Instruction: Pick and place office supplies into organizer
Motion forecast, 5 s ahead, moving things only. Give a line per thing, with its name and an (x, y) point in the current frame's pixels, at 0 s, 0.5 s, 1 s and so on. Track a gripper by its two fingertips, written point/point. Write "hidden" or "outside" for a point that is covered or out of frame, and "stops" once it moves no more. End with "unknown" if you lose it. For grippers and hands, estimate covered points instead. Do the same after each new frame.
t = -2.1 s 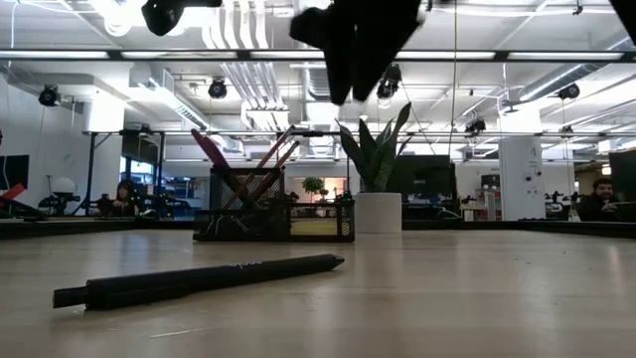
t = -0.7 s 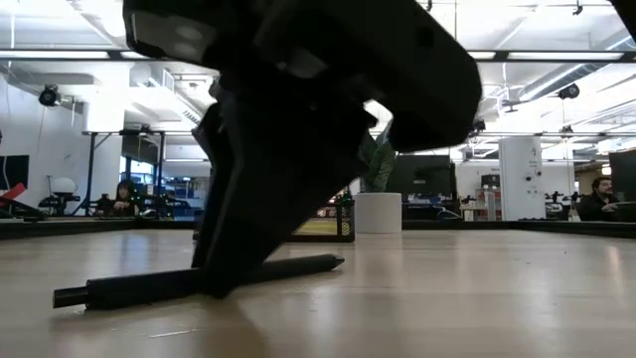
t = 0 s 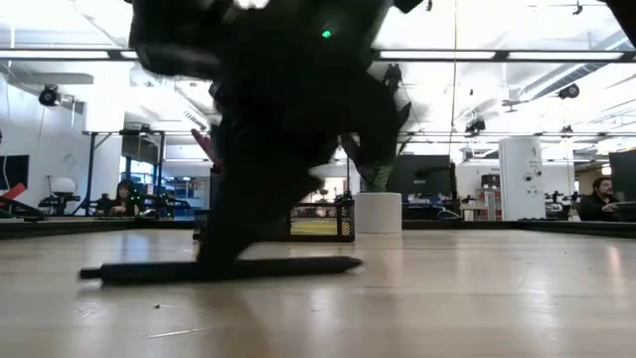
black pen: (221, 270) (241, 121) (218, 121) (230, 158) (240, 173) (250, 173) (251, 175) (252, 177) (252, 179) stops
robot's left gripper: (209, 3)/(209, 3) outside outside (144, 19)/(144, 19) (135, 11)/(135, 11) (143, 18)/(143, 18) (161, 13)/(161, 13) (166, 20)/(166, 20) stops
robot's right gripper: (211, 284)/(211, 282) (232, 108)/(234, 108) (209, 111)/(210, 111) (218, 145)/(220, 145) (221, 154)/(224, 154) (240, 134)/(250, 132) (260, 133)/(263, 134) (247, 155)/(248, 155) (252, 164)/(253, 164) (243, 176)/(244, 176) (267, 171)/(267, 171)

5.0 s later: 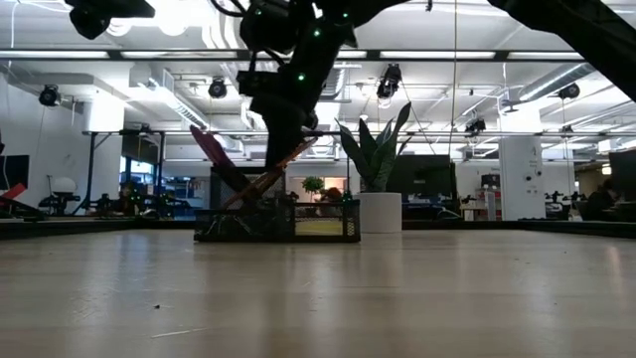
black mesh desk organizer: (274, 209) (280, 209) (280, 209) (280, 209) (280, 209) (280, 209) (281, 209) (287, 209) (292, 209) stops
red-handled scissors: (227, 169) (232, 169) (232, 169) (232, 169) (232, 169) (232, 169) (232, 169) (236, 168) stops
orange pencil: (265, 177) (266, 176) (266, 176) (266, 176) (266, 176) (266, 176) (267, 176) (273, 175) (278, 175) stops
orange pencil: (272, 176) (277, 174) (277, 174) (277, 174) (277, 174) (277, 174) (278, 174) (283, 173) stops
robot's left gripper: (163, 20)/(163, 20) (166, 57)/(166, 57) (204, 108)/(204, 108) (225, 126)/(225, 126) (215, 110)/(215, 110) (209, 133)/(209, 133) (219, 141)/(219, 141) (214, 132)/(214, 132) (233, 127)/(233, 127) (217, 139)/(217, 139) (222, 150)/(222, 150)
robot's right gripper: (267, 171)/(267, 171) (244, 115)/(245, 115) (254, 86)/(255, 86) (276, 80)/(276, 80) (284, 89)/(285, 89) (287, 94)/(288, 93) (288, 94)/(289, 94) (290, 96)/(291, 96) (293, 98)/(294, 98) (263, 114)/(264, 114) (245, 157)/(245, 158)

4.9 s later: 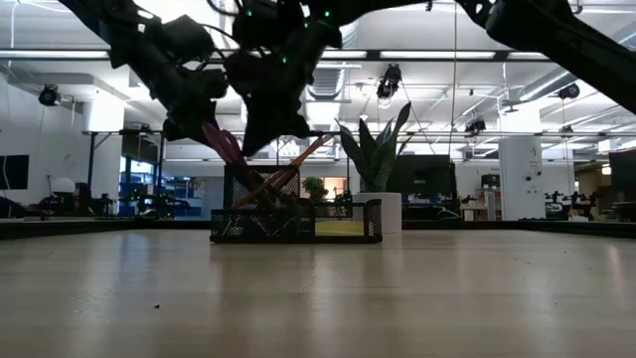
robot's left gripper: (223, 147)/(223, 147) (226, 150)/(226, 150) (234, 158)/(234, 158) (236, 142)/(236, 142) (236, 108)/(236, 108) (250, 127)/(250, 127) (247, 128)/(247, 128) (223, 28)/(223, 28) outside outside outside
robot's right gripper: (242, 152)/(243, 152) (254, 157)/(254, 157) (256, 179)/(256, 179) (258, 177)/(258, 177) (277, 126)/(277, 126) (277, 101)/(278, 101) (280, 101)/(280, 101) (276, 62)/(276, 62) (333, 18)/(333, 19) outside outside

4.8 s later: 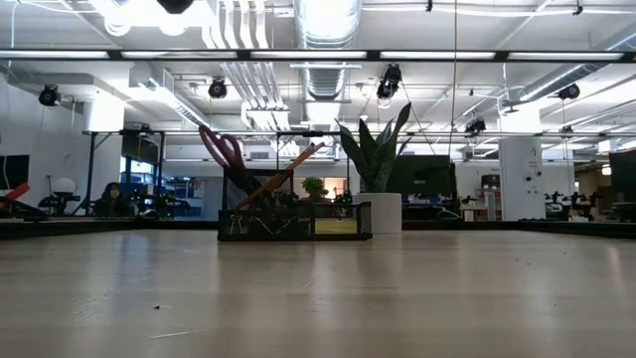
robot's left gripper: outside outside (116, 6)/(116, 6) (134, 35)/(134, 35) (143, 47)/(143, 47) stops
robot's right gripper: outside (457, 20)/(457, 21) (469, 39)/(469, 39) (505, 50)/(504, 51) (522, 52)/(521, 52) (526, 61)/(525, 62) (532, 57)/(532, 58) stops

